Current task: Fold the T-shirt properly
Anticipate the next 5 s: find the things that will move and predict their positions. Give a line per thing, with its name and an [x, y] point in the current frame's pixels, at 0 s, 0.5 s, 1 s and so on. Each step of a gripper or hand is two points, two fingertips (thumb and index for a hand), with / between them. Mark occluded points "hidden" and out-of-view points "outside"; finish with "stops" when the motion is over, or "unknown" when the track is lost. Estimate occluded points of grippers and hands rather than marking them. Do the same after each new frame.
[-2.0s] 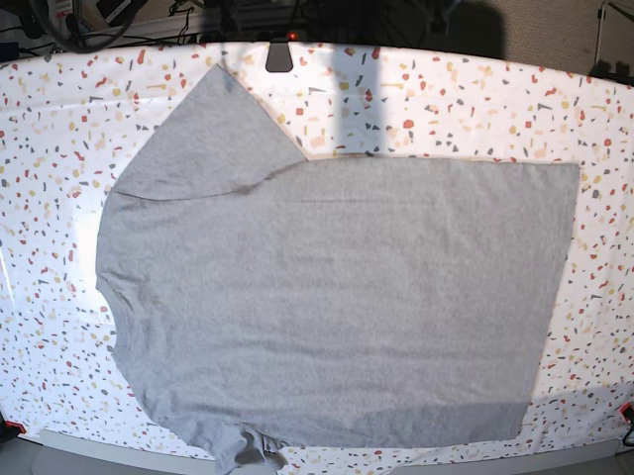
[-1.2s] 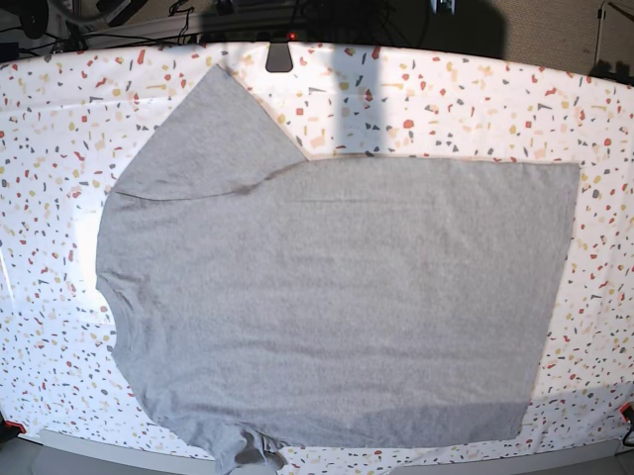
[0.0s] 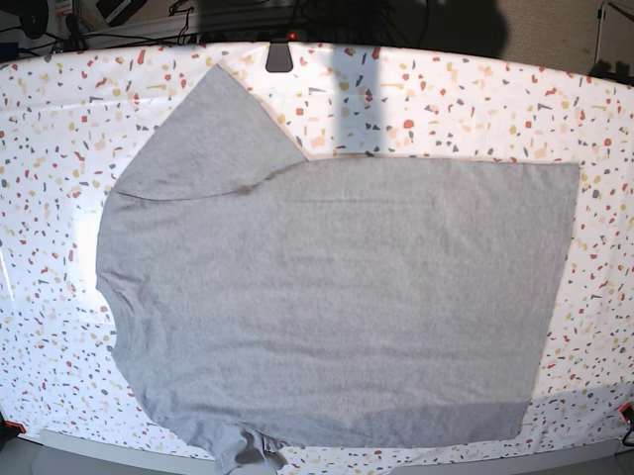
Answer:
robot's left gripper: outside [510, 9]/outside [530, 57]/[515, 41] [542, 110]/[533, 92] [559, 157]/[552, 140] [549, 170]/[542, 153] [557, 182]/[550, 165] [556, 188]/[550, 171] [546, 180]/[545, 178] stops
robot's right gripper: outside outside [140, 28]/[128, 37] [136, 41]/[126, 51] [141, 81]/[132, 92] [138, 116]/[128, 127] [134, 127]/[124, 138] [136, 127]/[126, 138] [138, 114]/[127, 129] [150, 111]/[139, 132] [166, 128]/[159, 149]

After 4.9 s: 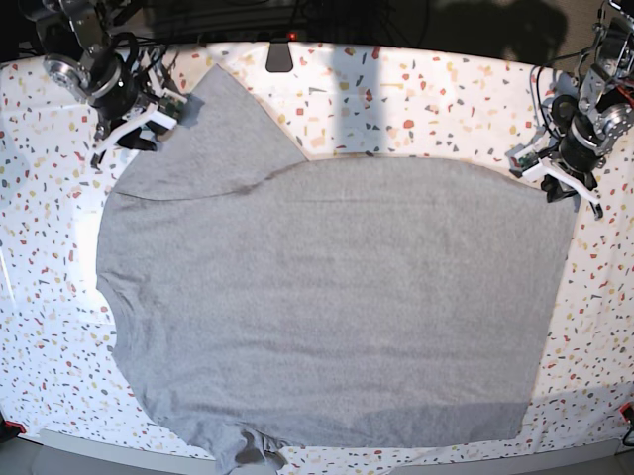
grey T-shirt: [321, 287] [321, 288] [321, 289] [321, 289] [320, 289] [317, 254] [320, 226] [322, 242] [323, 254] [325, 266] [326, 275]
robot's left gripper: [547, 182]/[547, 180] [547, 181]/[547, 180] [548, 181]/[548, 180] [546, 180]/[546, 179] [541, 180]/[540, 178] [549, 135]/[548, 134] [568, 110]/[567, 108] [568, 158]/[567, 156] [570, 206]/[568, 205] [576, 211]/[575, 210] [574, 215]/[573, 214]
robot's right gripper: [166, 121]/[157, 141] [180, 138]/[175, 159] [173, 146]/[167, 168] [168, 148]/[167, 150] [142, 178]/[141, 179] [124, 115]/[123, 117] [127, 67]/[125, 69] [128, 136]/[127, 138] [150, 196]/[149, 197] [144, 230]/[143, 231] [164, 227]/[163, 228]

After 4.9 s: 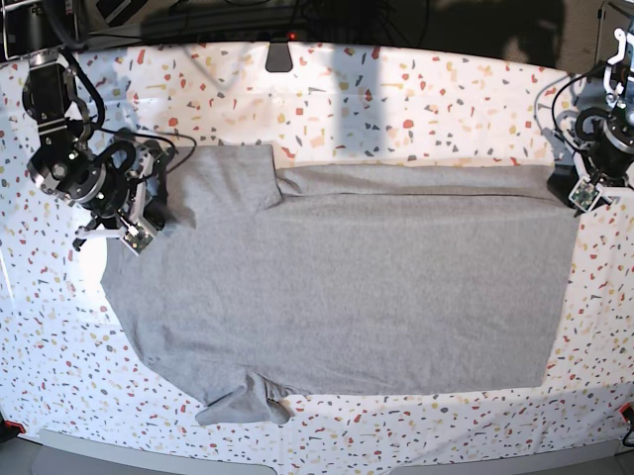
grey T-shirt: [326, 275] [326, 275] [326, 275] [326, 275] [326, 275] [327, 275] [328, 274] [329, 274] [329, 274] [325, 266] [322, 249]
robot's left gripper: [575, 215]/[574, 214] [576, 228]/[568, 222] [607, 223]/[593, 213] [596, 193]/[585, 179] [571, 177]/[563, 162] [572, 183]/[568, 171] [577, 171]/[577, 170] [569, 185]/[569, 184] [569, 186]/[568, 184] [579, 186]/[578, 185] [586, 175]/[585, 174]
robot's right gripper: [166, 225]/[165, 226] [163, 224]/[162, 225] [158, 234]/[144, 249] [160, 205]/[147, 224] [165, 171]/[154, 191] [160, 168]/[148, 188] [163, 131]/[152, 151] [151, 125]/[141, 145] [161, 139]/[151, 158] [147, 137]/[146, 139] [128, 95]/[127, 98]

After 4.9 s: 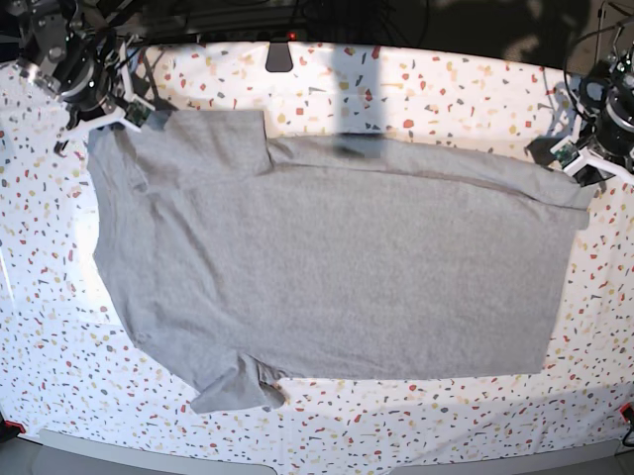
grey T-shirt: [320, 255] [329, 221] [338, 201] [341, 197] stops
human hand: outside outside outside outside outside outside [2, 324]/[25, 335] [6, 287]/[35, 297] [8, 262]/[35, 276] [5, 252]/[20, 283] [0, 255]/[9, 277]
robot's left gripper: [584, 185]/[583, 184] [596, 119]/[595, 117] [599, 115]/[599, 113] [632, 120]/[621, 100] outside outside/[625, 289] [610, 327]/[594, 330] [591, 303]/[577, 304] [580, 287]/[566, 288] [570, 294]/[568, 294] [570, 293]/[568, 294]
robot's right gripper: [127, 111]/[125, 113] [131, 67]/[130, 69] [127, 63]/[126, 65] [133, 55]/[123, 74] [146, 141]/[130, 159] [159, 247]/[142, 258] [196, 304]/[180, 313] [193, 296]/[177, 305] [191, 291]/[175, 301] [191, 298]/[175, 308] [177, 348]/[160, 354]

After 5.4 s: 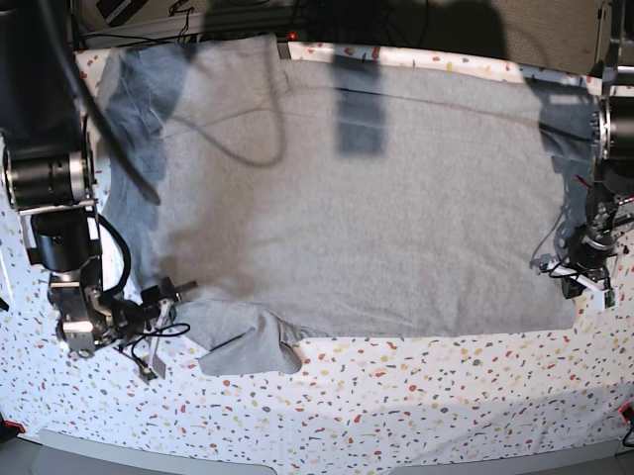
grey T-shirt: [341, 197] [341, 197] [341, 197] [340, 199] [345, 206] [351, 205] [348, 197] [350, 179] [350, 160] [355, 150] [350, 140]
robot's left gripper: [559, 291]/[558, 291] [559, 291]/[557, 291] [559, 291]/[557, 291] [554, 314]/[553, 314] [580, 317]/[578, 317] [587, 298]/[586, 298] [576, 289]/[575, 289] [593, 291]/[592, 291] [615, 278]/[614, 278] [628, 234]/[627, 234] [626, 185]/[624, 185]
robot's right gripper: [179, 318]/[165, 325] [167, 304]/[152, 310] [166, 304]/[165, 304] [171, 316]/[169, 316] [177, 340]/[176, 341] [188, 294]/[187, 295] [156, 288]/[155, 289] [132, 266]/[130, 267] [114, 229]/[112, 230] [130, 210]/[128, 211] [131, 170]/[130, 171]

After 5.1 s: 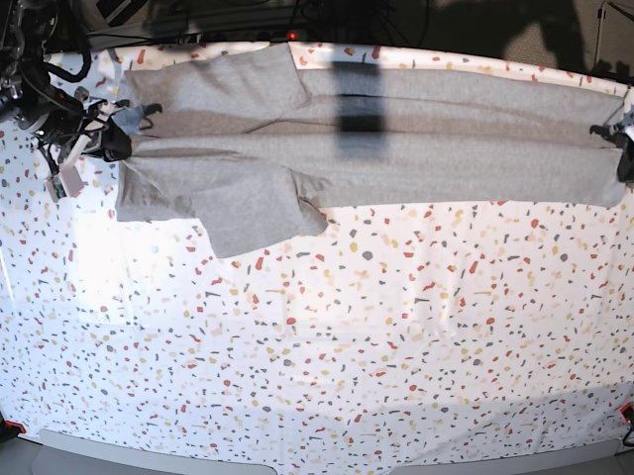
grey T-shirt: [349, 139] [349, 139] [349, 139] [349, 139] [349, 139] [349, 139] [350, 138] [355, 136] [360, 135] stops
robot's left gripper: [624, 181]/[623, 180] [627, 175]/[605, 168] [606, 220]/[583, 214] [578, 209]/[554, 203] [578, 209]/[554, 203] [579, 209]/[554, 203] [579, 209]/[555, 204] [579, 209]/[555, 203] [579, 210]/[555, 205] [580, 212]/[556, 207] [604, 220]/[581, 216]
robot's right gripper: [130, 168]/[129, 168] [141, 165]/[115, 178] [150, 257]/[125, 269] [218, 273]/[195, 286] [233, 265]/[210, 277] [238, 248]/[216, 259] [234, 241]/[233, 242] [259, 204]/[258, 206] [286, 138]/[285, 140] [351, 83]/[345, 98] [333, 116]/[319, 142]

